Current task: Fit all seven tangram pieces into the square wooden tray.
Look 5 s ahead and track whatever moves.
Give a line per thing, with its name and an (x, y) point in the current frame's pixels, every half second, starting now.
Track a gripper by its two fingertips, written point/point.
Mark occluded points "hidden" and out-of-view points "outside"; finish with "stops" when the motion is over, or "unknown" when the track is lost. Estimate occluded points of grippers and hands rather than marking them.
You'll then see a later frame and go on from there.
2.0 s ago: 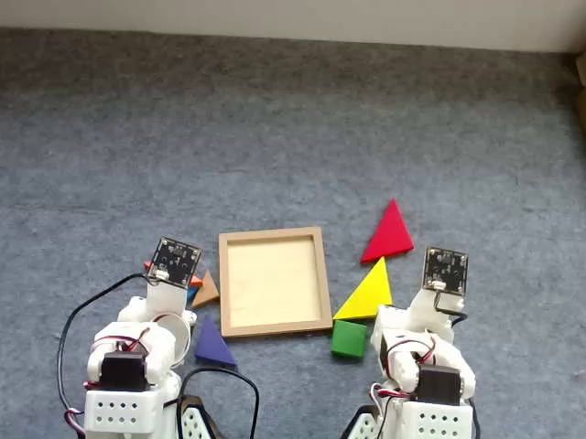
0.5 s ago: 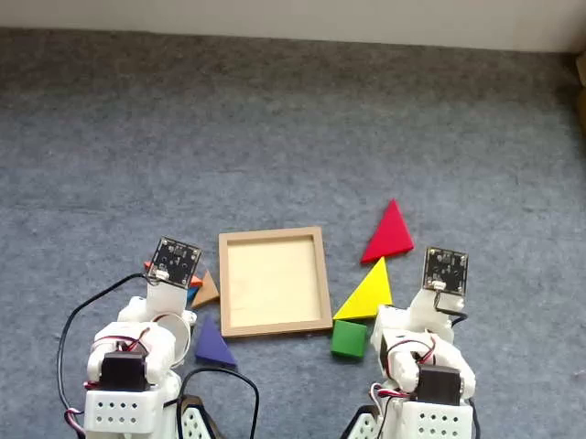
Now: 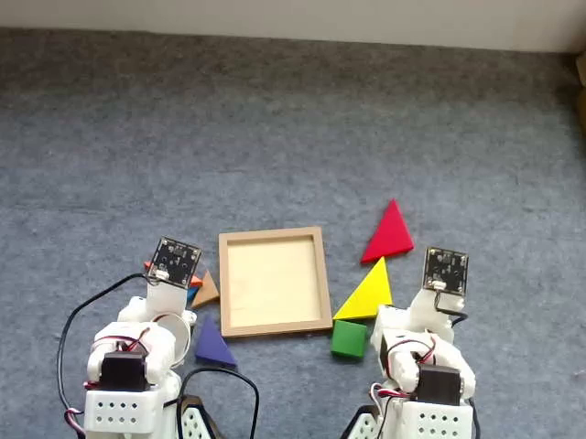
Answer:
red triangle: (389, 236) (389, 236) (389, 236) (389, 236) (388, 237) (383, 242) (374, 249) (366, 255) (360, 277) stops
yellow triangle: (370, 296) (370, 296) (370, 296) (370, 296) (370, 296) (371, 298) (371, 302) (372, 305) (375, 309) stops
right gripper: (403, 320)/(413, 322) (415, 282)/(439, 294) (430, 245)/(460, 254) (396, 231)/(428, 237) (383, 229)/(418, 236) (372, 231)/(408, 238) (356, 239)/(394, 243) (346, 244)/(385, 246) (353, 239)/(391, 240) (362, 238)/(396, 237) (344, 265)/(380, 262)

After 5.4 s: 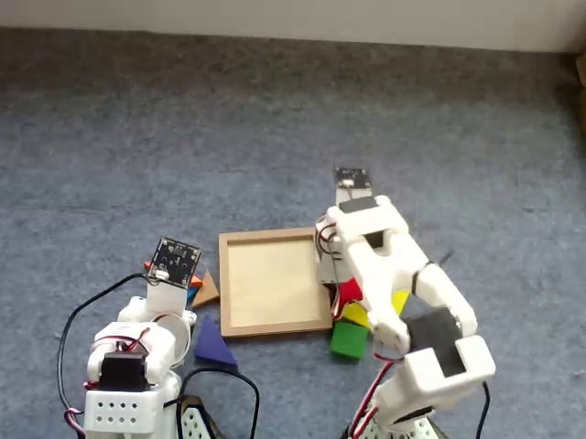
red triangle: (357, 281) (353, 286) (360, 263) (357, 259) (358, 260) (360, 260) (362, 260) (370, 254) stops
right gripper: (331, 286)/(368, 283) (331, 284)/(369, 281) (346, 265)/(376, 261) (325, 274)/(352, 267) (333, 275)/(366, 269) (338, 275)/(374, 268) (340, 273)/(376, 265) (350, 254)/(383, 249) stops

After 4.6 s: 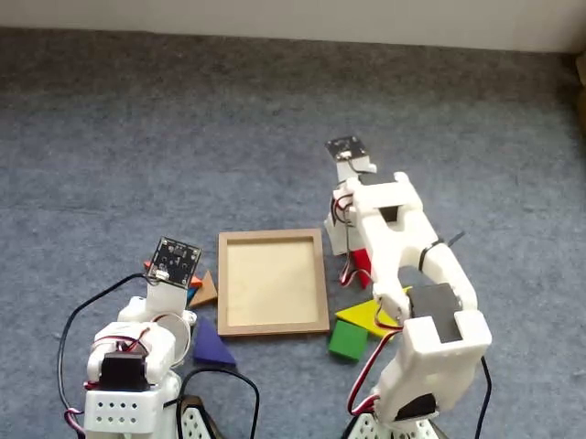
right gripper: (347, 254)/(379, 246) (347, 257)/(379, 248) (350, 258)/(382, 250) (350, 264)/(382, 256) (349, 269)/(381, 261) (347, 274)/(379, 267) (349, 271)/(381, 264) (356, 267)/(386, 260) (357, 266)/(388, 260) (355, 264)/(387, 258) (355, 262)/(387, 254)

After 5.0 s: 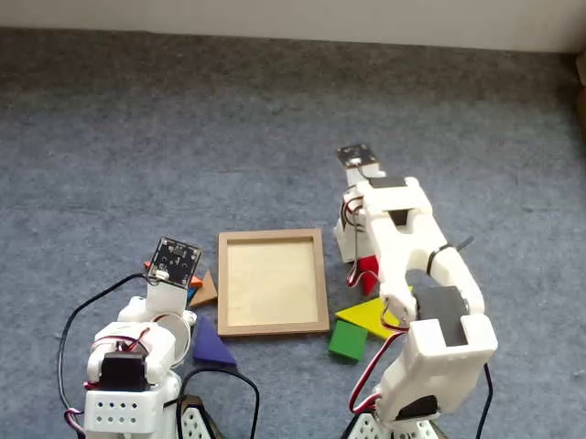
right gripper: (355, 262)/(387, 254) (355, 262)/(386, 252) (351, 263)/(383, 258) (354, 257)/(385, 252) (357, 251)/(387, 246) (359, 248)/(388, 243) (356, 259)/(387, 254) (356, 256)/(388, 250) stops

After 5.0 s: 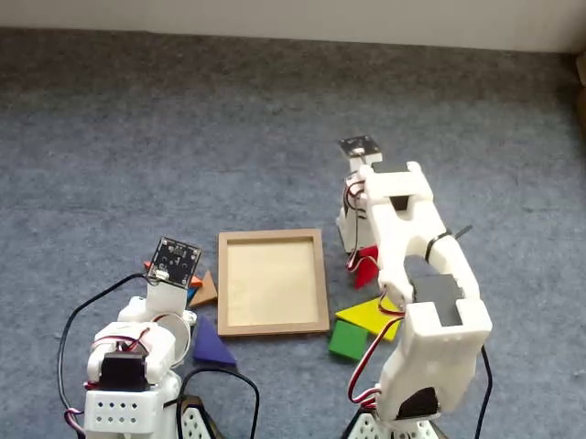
right gripper: (356, 253)/(388, 245) (358, 252)/(391, 247) (350, 261)/(387, 257) (347, 267)/(385, 264) (346, 268)/(385, 265) (347, 266)/(385, 263) (348, 262)/(385, 258) (346, 262)/(383, 258) (347, 263)/(383, 259) (353, 259)/(385, 255) (356, 267)/(387, 262)

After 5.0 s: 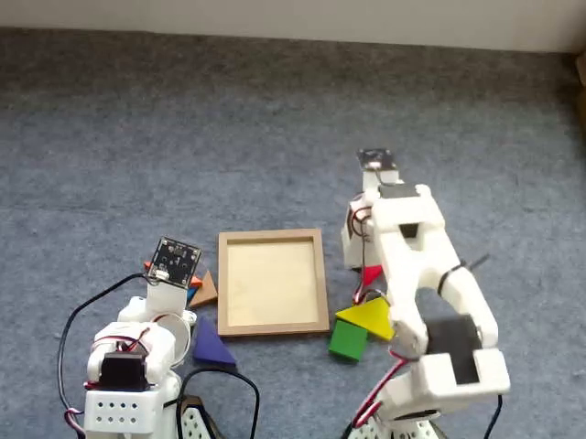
red triangle: (375, 256) (375, 256) (384, 251) (384, 250) (383, 250) (382, 250) (382, 250) (380, 252) (363, 223) stops
right gripper: (356, 267)/(387, 262) (354, 267)/(387, 261) (367, 251)/(399, 246) (367, 245)/(399, 240) (366, 247)/(398, 242) (364, 253)/(396, 247) (361, 261)/(394, 254) (356, 264)/(390, 257) (363, 252)/(393, 242) (367, 250)/(397, 240) (351, 237)/(383, 226)

